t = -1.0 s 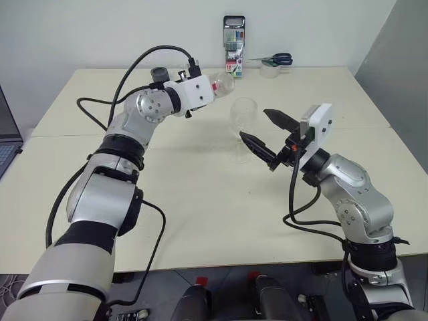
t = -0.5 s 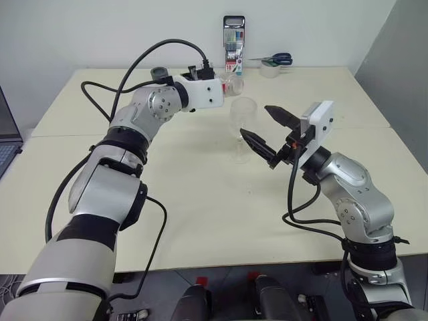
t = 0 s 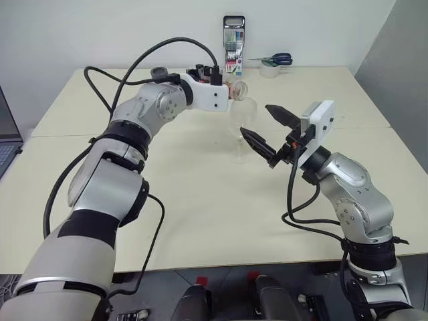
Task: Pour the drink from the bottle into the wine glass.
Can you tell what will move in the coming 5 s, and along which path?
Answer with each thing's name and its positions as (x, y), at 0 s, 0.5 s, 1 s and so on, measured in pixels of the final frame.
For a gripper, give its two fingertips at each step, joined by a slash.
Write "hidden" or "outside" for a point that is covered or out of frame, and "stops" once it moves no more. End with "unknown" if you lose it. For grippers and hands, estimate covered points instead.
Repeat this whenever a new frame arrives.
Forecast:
clear plastic drink bottle: (209, 82) (208, 78) (207, 75) (207, 72) (205, 70) (206, 69) (195, 62) (152, 78) (129, 129) (133, 139) (133, 140)
left gripper: (204, 66)/(201, 90) (204, 64)/(199, 87) (204, 61)/(198, 84) (205, 59)/(197, 82) (204, 56)/(195, 78) (203, 55)/(196, 78) (184, 53)/(200, 69) (137, 81)/(164, 85) (116, 131)/(142, 129) (118, 143)/(147, 142) (114, 151)/(151, 150)
right gripper: (240, 127)/(265, 106) (240, 127)/(265, 106) (241, 128)/(266, 106) (241, 129)/(266, 108) (241, 129)/(266, 108) (243, 129)/(267, 108) (244, 139)/(267, 116) (246, 176)/(263, 146) (243, 196)/(256, 163) (244, 193)/(257, 162) (245, 193)/(259, 164)

